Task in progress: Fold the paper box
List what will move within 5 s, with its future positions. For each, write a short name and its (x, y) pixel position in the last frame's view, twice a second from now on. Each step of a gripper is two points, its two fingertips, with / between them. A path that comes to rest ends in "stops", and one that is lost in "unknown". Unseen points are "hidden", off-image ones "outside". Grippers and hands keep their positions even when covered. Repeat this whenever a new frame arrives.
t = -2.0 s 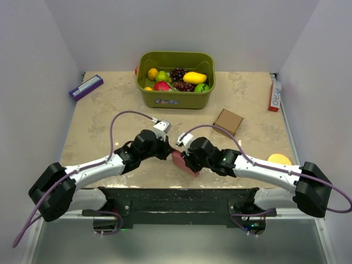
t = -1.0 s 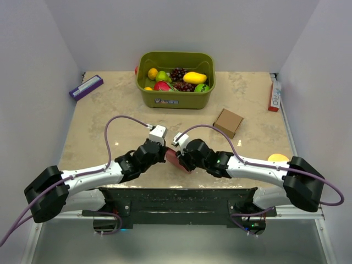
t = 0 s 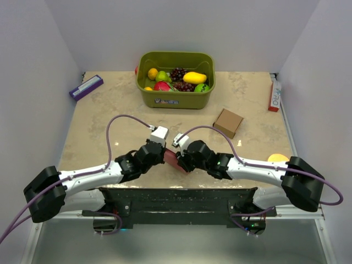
robot's left gripper: (164, 148)/(164, 148) (157, 150)/(165, 153) (161, 139)/(169, 143) (166, 142)/(172, 145) (169, 142)/(171, 143) (171, 143)/(171, 143) (171, 142)/(171, 142) (171, 142)/(171, 142) (170, 141)/(171, 142) (164, 137)/(172, 142) (163, 139)/(169, 142)

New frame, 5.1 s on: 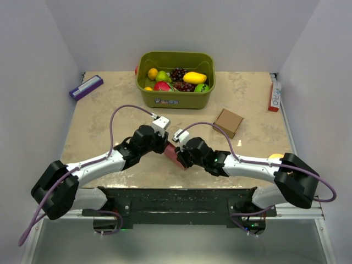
robot's right gripper: (178, 158)/(181, 156) (178, 159)/(181, 156) (178, 159)/(181, 156) (177, 159)/(180, 156) (177, 159)/(180, 156) (177, 159)/(180, 156) (179, 160)/(188, 153) (187, 153)/(195, 151) (188, 154)/(194, 152) (190, 156)/(195, 155) (191, 157)/(194, 156)

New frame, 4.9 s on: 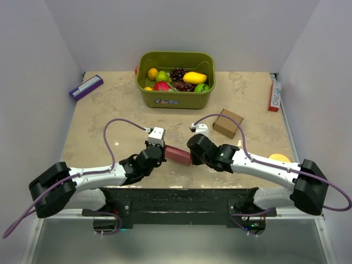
pink paper box: (178, 155) (179, 156) (182, 154) (183, 154) (184, 153) (185, 153) (187, 153) (188, 155) stops
robot's left gripper: (165, 146)/(165, 146) (165, 147)/(165, 147) (168, 148)/(168, 148) (168, 148)/(168, 148) (169, 148)/(169, 148) (170, 149)/(170, 149) (170, 149)/(170, 149) (172, 150)/(172, 150) stops
robot's right gripper: (191, 156)/(194, 156) (193, 156)/(193, 156) (195, 151)/(195, 151) (196, 150)/(196, 150) (197, 150)/(197, 150) (197, 150)/(197, 150) (197, 148)/(197, 148) (201, 151)/(201, 151) (202, 151)/(202, 151) (202, 153)/(202, 153) (197, 148)/(210, 150)

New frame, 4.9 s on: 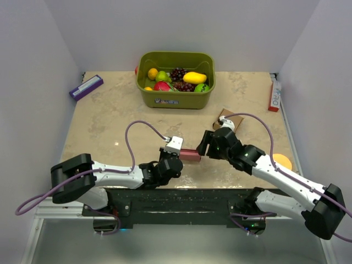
robot's left gripper: (174, 150)/(174, 150) (174, 151)/(174, 151) (174, 151)/(174, 151) (174, 151)/(174, 151) (174, 151)/(174, 151) (168, 152)/(174, 155) (166, 155)/(174, 159) (154, 150)/(167, 155) (157, 150)/(168, 154) (155, 151)/(166, 155) (160, 151)/(170, 155)
robot's right gripper: (198, 148)/(210, 151) (194, 147)/(206, 150) (196, 149)/(203, 151) (200, 149)/(202, 150) (201, 150)/(202, 150) (200, 151)/(204, 153) (198, 148)/(206, 151) (181, 165)/(195, 160) (175, 163)/(189, 153) (178, 163)/(189, 155) (179, 160)/(188, 155)

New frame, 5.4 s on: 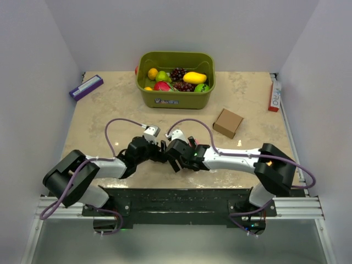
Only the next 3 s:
pink paper box: (190, 153) (196, 157) (198, 156) (199, 154) (199, 153) (198, 153) (195, 154)
robot's left gripper: (161, 148)/(172, 152) (161, 148)/(173, 153) (171, 145)/(180, 149) (176, 146)/(182, 150) (170, 141)/(177, 145) (165, 139)/(174, 143) (157, 133)/(170, 138)
robot's right gripper: (177, 163)/(193, 153) (185, 152)/(202, 144) (187, 156)/(203, 147) (189, 154)/(204, 146) (192, 152)/(202, 146) (190, 151)/(201, 146) (179, 150)/(196, 144)

